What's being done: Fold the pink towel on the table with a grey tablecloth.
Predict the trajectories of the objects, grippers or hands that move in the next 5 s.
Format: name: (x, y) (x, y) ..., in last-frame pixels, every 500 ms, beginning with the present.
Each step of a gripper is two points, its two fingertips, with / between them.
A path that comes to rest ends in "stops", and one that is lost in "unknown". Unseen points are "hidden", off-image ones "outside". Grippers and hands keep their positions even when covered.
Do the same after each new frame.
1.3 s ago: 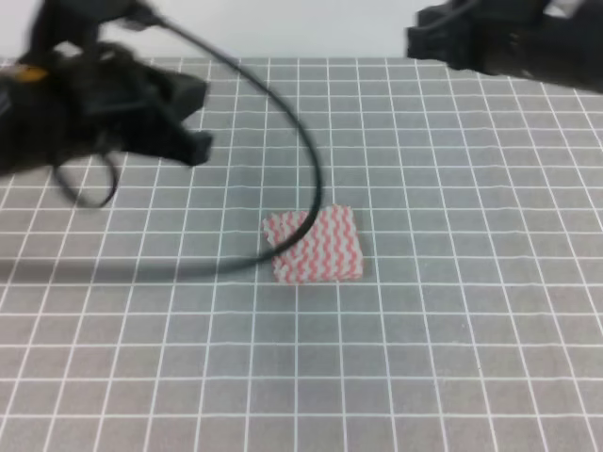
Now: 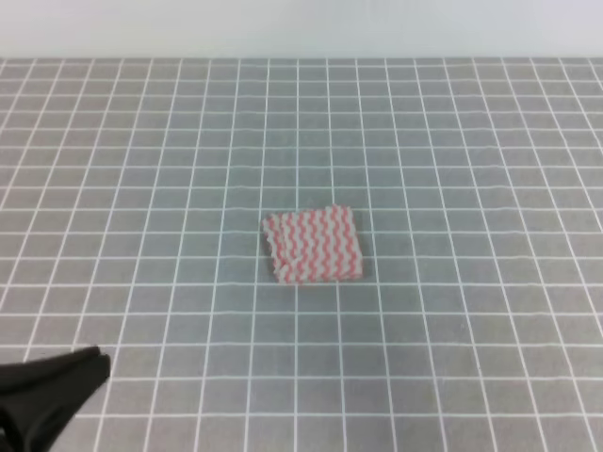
left gripper: (97, 348)/(108, 360) (98, 350)/(109, 361) (98, 350)/(109, 362) (98, 350)/(109, 362) (98, 350)/(109, 361) (98, 348)/(109, 360) (93, 341)/(105, 352) (73, 311)/(86, 322) outside outside outside

